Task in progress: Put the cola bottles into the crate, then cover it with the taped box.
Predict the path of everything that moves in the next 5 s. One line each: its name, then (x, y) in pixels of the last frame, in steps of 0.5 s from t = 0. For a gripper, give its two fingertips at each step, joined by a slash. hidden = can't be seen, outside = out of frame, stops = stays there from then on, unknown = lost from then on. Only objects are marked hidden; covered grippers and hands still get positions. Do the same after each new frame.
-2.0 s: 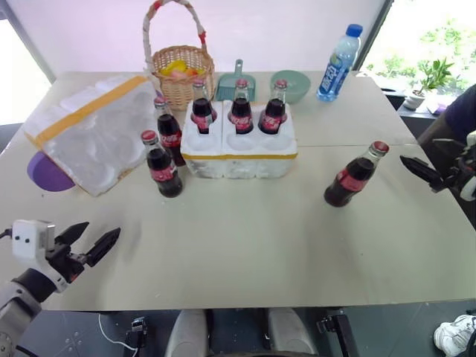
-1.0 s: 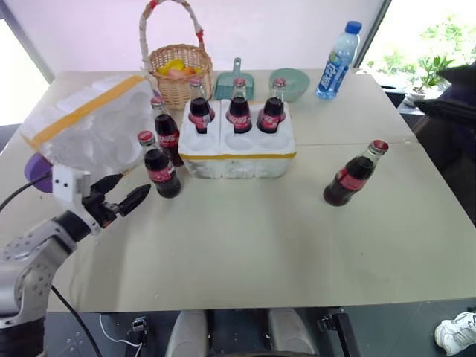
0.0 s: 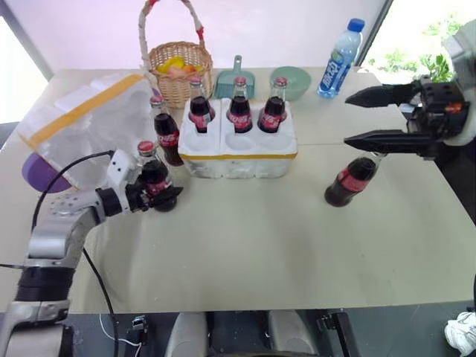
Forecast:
glass cola bottle: (157, 179) (204, 104) (240, 102) (244, 112) (243, 121) (242, 129) stops
glass cola bottle: (171, 134) (171, 134) (171, 134) (171, 134) (171, 134) (171, 134) (171, 134) (171, 134) (167, 133) (155, 118) (170, 78)
left gripper: (159, 176)/(183, 188) (216, 104)/(241, 112) (247, 105)/(268, 113) (235, 115)/(255, 124) (209, 124)/(230, 138) (182, 133)/(204, 152) (165, 128)/(189, 143) (161, 125)/(183, 137) (167, 124)/(185, 134) (155, 114)/(176, 124) (173, 76)/(195, 88)
right gripper: (344, 101)/(343, 141) (346, 94)/(340, 133) (343, 97)/(333, 133) (340, 100)/(329, 136) (338, 102)/(327, 138) (337, 105)/(325, 140) (336, 104)/(323, 137) (335, 103)/(321, 136) (334, 102)/(319, 134) (335, 104)/(320, 137) (335, 108)/(320, 141)

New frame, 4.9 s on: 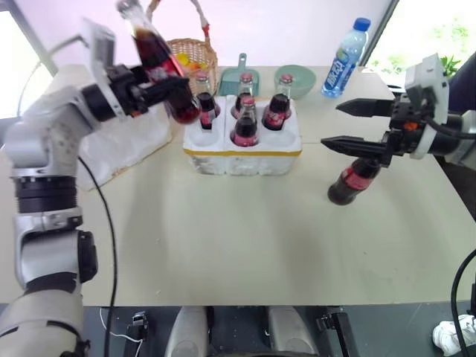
glass cola bottle: (164, 70) (197, 109) (203, 126) (200, 127) stops
glass cola bottle: (356, 176) (356, 176) (356, 176) (356, 176) (356, 176) (356, 174) (354, 164) (310, 94) (279, 115) (274, 126) (274, 126)
left gripper: (167, 68)/(190, 80) (197, 108)/(216, 123) (199, 108)/(220, 126) (214, 134)/(225, 164) (233, 146)/(239, 183) (238, 141)/(245, 179) (238, 136)/(247, 174) (208, 132)/(222, 164) (201, 133)/(216, 163) (167, 122)/(184, 155) outside
right gripper: (335, 108)/(320, 141) (335, 110)/(319, 141) (341, 106)/(325, 136) (370, 153)/(347, 177) (384, 177)/(355, 190) (372, 170)/(345, 180) (358, 157)/(333, 165) (306, 94)/(284, 103) (274, 112)/(259, 129) (290, 116)/(273, 141) (344, 80)/(333, 114)

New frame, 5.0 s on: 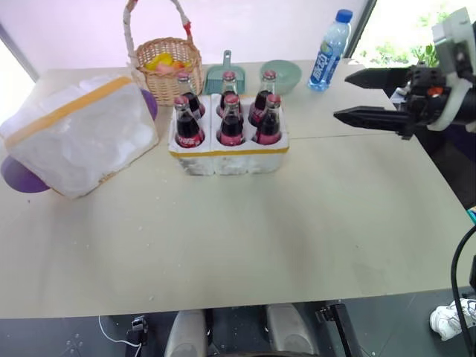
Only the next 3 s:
white foam box with yellow tape: (91, 129) (91, 129) (93, 129) (106, 103) (140, 16) (203, 67) (241, 100)
left gripper: outside (6, 149)/(27, 178) (37, 156)/(46, 173) (58, 134)/(63, 144) (83, 37)/(87, 47) (130, 68)/(133, 77) (161, 91)/(162, 100)
right gripper: (344, 80)/(333, 114) (341, 83)/(328, 114) (356, 88)/(341, 121) (368, 94)/(351, 126) (374, 100)/(354, 129) (374, 110)/(352, 137) (373, 123)/(350, 149)

